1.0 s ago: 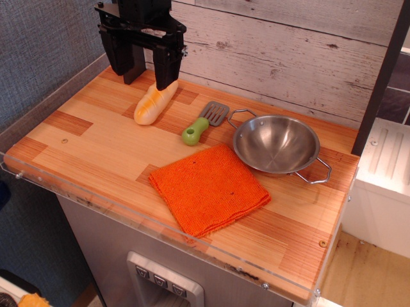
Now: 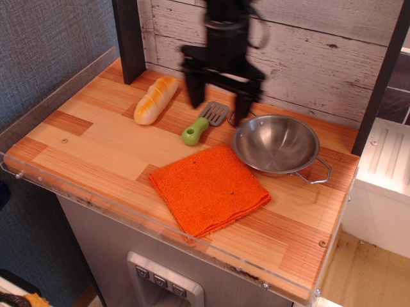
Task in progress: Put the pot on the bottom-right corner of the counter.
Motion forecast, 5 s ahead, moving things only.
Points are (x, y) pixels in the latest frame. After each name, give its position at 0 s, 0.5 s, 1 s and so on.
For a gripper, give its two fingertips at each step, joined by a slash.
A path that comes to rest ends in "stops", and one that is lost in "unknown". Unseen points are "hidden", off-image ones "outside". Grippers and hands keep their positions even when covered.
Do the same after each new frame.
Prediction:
steel pot with two handles: (277, 145) (277, 145) (277, 145) (278, 145) (285, 141) (293, 138) (252, 79) (112, 85) (45, 99) (65, 131) (70, 142)
black robot gripper: (197, 107)/(238, 125) (257, 114)/(302, 129) (295, 129)/(342, 143) (294, 149)/(335, 165) (300, 165)/(322, 176) (316, 146)/(329, 152) (283, 77)/(293, 82) (143, 86)/(154, 91) (72, 98)/(84, 102) (92, 131)/(103, 136) (97, 148)/(110, 152)

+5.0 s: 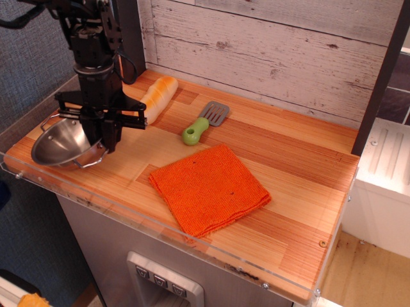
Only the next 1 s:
black robot gripper: (97, 148)/(110, 152) (84, 127)/(122, 130) (76, 90)/(120, 97)

